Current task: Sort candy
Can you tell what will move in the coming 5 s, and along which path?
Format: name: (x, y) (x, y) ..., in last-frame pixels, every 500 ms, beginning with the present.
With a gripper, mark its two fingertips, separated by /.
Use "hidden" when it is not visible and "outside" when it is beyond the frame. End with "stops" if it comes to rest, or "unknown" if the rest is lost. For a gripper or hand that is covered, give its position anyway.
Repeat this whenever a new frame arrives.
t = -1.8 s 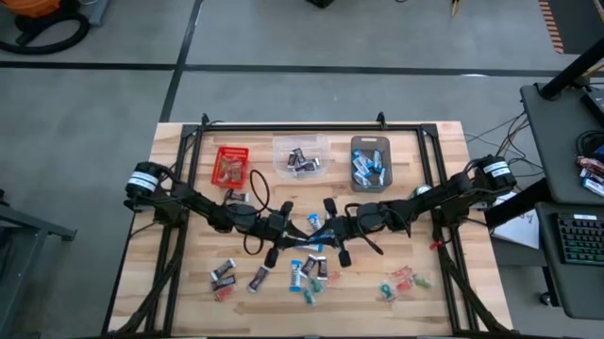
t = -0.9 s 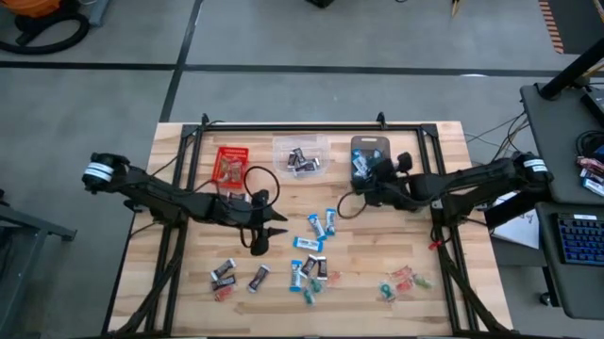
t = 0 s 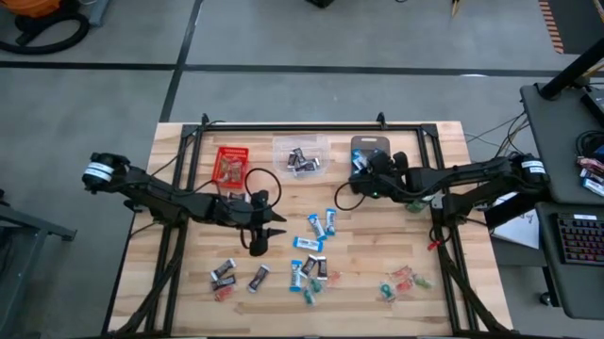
blue candy bar: (308, 244) (308, 244) (308, 244) (308, 244) (306, 243) (305, 234) (305, 223) (306, 219) (308, 218) (311, 218) (339, 186)
robot's left gripper: (286, 222)/(286, 231) (294, 229)/(294, 238) (307, 235)/(306, 245) (306, 237)/(305, 250) (304, 242)/(304, 246) (303, 230)/(303, 236) (305, 217)/(305, 223) (304, 212)/(305, 218) (312, 211)/(313, 217) (313, 211)/(314, 219) (304, 208)/(306, 222)
robot's right gripper: (361, 163)/(370, 159) (350, 182)/(358, 176) (348, 189)/(354, 183) (347, 190)/(354, 184) (347, 190)/(354, 184) (343, 199)/(350, 193) (320, 221)/(324, 213) (313, 215)/(317, 209) (313, 215)/(317, 208) (314, 215)/(314, 214) (334, 191)/(335, 190)

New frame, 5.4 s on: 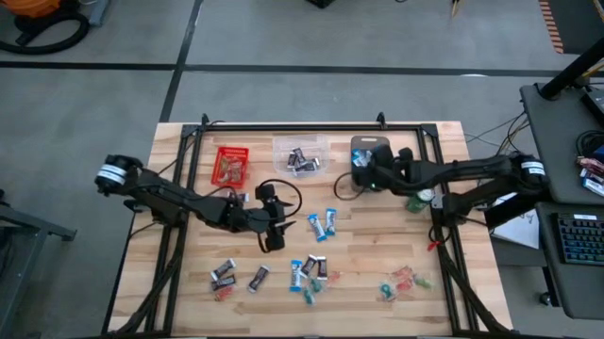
dark brown candy bar: (238, 197) (238, 197) hidden hidden hidden hidden hidden (251, 218) (252, 218) hidden hidden
robot's left gripper: (292, 206)/(295, 220) (281, 212)/(282, 226) (246, 201)/(248, 214) (244, 196)/(244, 196) (245, 195)/(245, 196) (251, 207)/(251, 207) (261, 230)/(261, 230) (252, 214)/(251, 216) (247, 212)/(247, 222) (254, 214)/(254, 215) (284, 182)/(284, 182)
robot's right gripper: (371, 157)/(372, 156) (369, 158)/(375, 155) (365, 161)/(372, 158) (363, 162)/(370, 159) (362, 164)/(369, 161) (361, 165)/(369, 162) (361, 167)/(368, 163) (358, 169)/(365, 165) (358, 170)/(365, 166) (357, 172)/(364, 168) (352, 178)/(359, 173)

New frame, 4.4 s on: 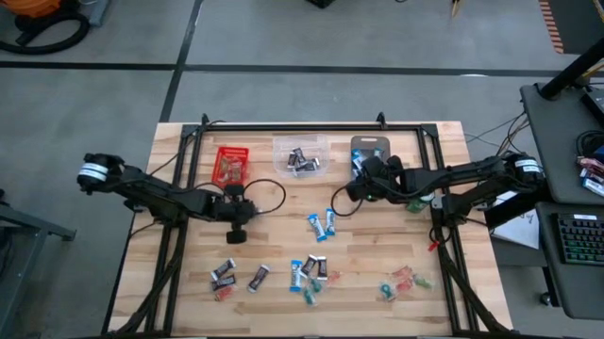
pink candy in clear wrapper: (401, 274) (401, 274) (401, 274) (401, 274) (401, 274) hidden hidden hidden hidden (354, 248) (353, 246)
robot's left gripper: (251, 214)/(251, 215) (279, 193)/(279, 193) (295, 152)/(296, 153) (296, 152)/(298, 159) (308, 181)/(308, 189) (306, 190)/(307, 198) (305, 189)/(306, 197) (306, 194)/(306, 203) (304, 209)/(304, 218) (313, 232)/(311, 240) (314, 228)/(312, 237)
robot's right gripper: (357, 171)/(364, 167) (353, 177)/(360, 172) (347, 187)/(353, 182) (344, 216)/(349, 210) (361, 254)/(367, 250) (387, 280)/(395, 276) (390, 279)/(396, 276) (380, 266)/(380, 266) (366, 255)/(366, 255) (358, 247)/(358, 247) (353, 249)/(358, 246)

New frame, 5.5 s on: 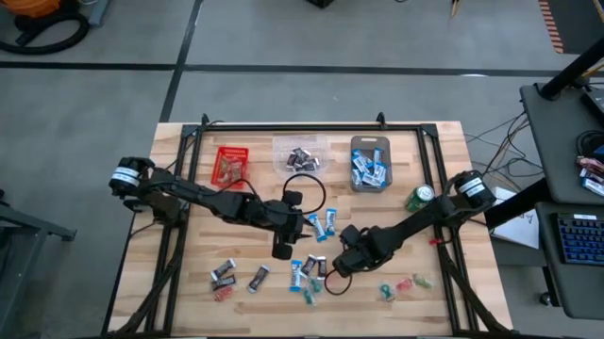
pink candy in clear wrapper: hidden hidden (306, 204) (270, 174) (242, 168) (231, 167) (229, 168) (228, 168) (230, 170) stops
robot's left gripper: (312, 227)/(311, 235) (291, 213)/(291, 222) (254, 205)/(256, 213) (251, 213)/(252, 222) (247, 210)/(248, 219) (247, 207)/(248, 216) (247, 205)/(249, 214) (247, 203)/(249, 212) (247, 205)/(248, 213) (251, 230)/(252, 239) (236, 264)/(238, 271)
robot's right gripper: (349, 255)/(355, 249) (348, 245)/(348, 245) (299, 211)/(299, 210) (269, 171)/(269, 171) (244, 167)/(244, 167) (233, 163)/(233, 163) (232, 161)/(232, 161) (231, 162)/(232, 158) (239, 171)/(242, 162) (276, 193)/(277, 183) (306, 206)/(308, 195)

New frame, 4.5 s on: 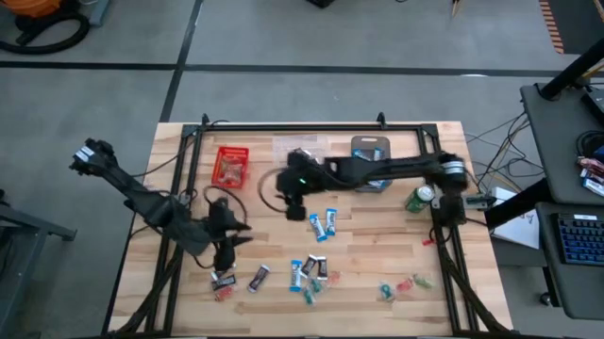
dark brown candy bar: (223, 269) hidden hidden hidden hidden hidden (290, 170) (295, 156) (300, 152) (305, 151) (307, 150)
robot's left gripper: (251, 230)/(252, 239) (236, 264)/(238, 271) (229, 262)/(232, 269) (226, 260)/(230, 267) (229, 261)/(230, 262) (261, 239)/(261, 239) (293, 188)/(293, 188) (290, 148)/(290, 148) (291, 147)/(291, 147) (290, 149)/(294, 154) (295, 182)/(297, 189)
robot's right gripper: (276, 193)/(277, 183) (306, 206)/(308, 195) (307, 210)/(309, 199) (308, 210)/(309, 199) (308, 210)/(309, 199) (320, 228)/(321, 216) (335, 236)/(337, 225) (340, 228)/(344, 218) (338, 226)/(342, 217) (336, 223)/(341, 214) (329, 224)/(335, 217)

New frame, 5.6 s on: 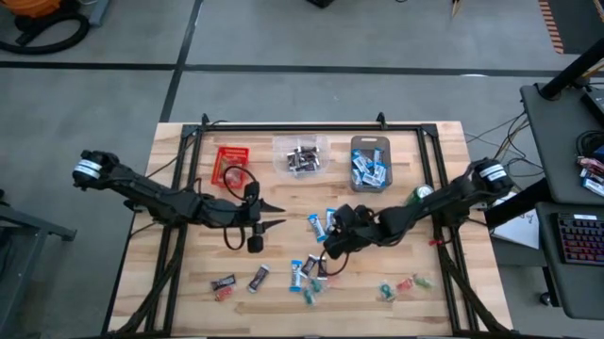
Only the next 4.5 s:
blue candy bar: (330, 221) (330, 221) (330, 221) hidden hidden (325, 201) hidden hidden hidden hidden
robot's left gripper: (284, 212)/(285, 220) (285, 212)/(286, 219) (288, 212)/(288, 220) (288, 212)/(288, 220) (288, 212)/(288, 220) (287, 213)/(288, 220) (286, 213)/(287, 221) (281, 217)/(282, 223) (265, 237)/(268, 242) (254, 266)/(257, 275)
robot's right gripper: (327, 232)/(333, 226) (341, 229)/(348, 225) (332, 220)/(339, 216) (322, 225)/(329, 221) (322, 225)/(325, 223) (321, 219)/(322, 219) (351, 173)/(351, 173) (364, 155)/(370, 151) (359, 160)/(366, 155) (355, 162)/(362, 157)

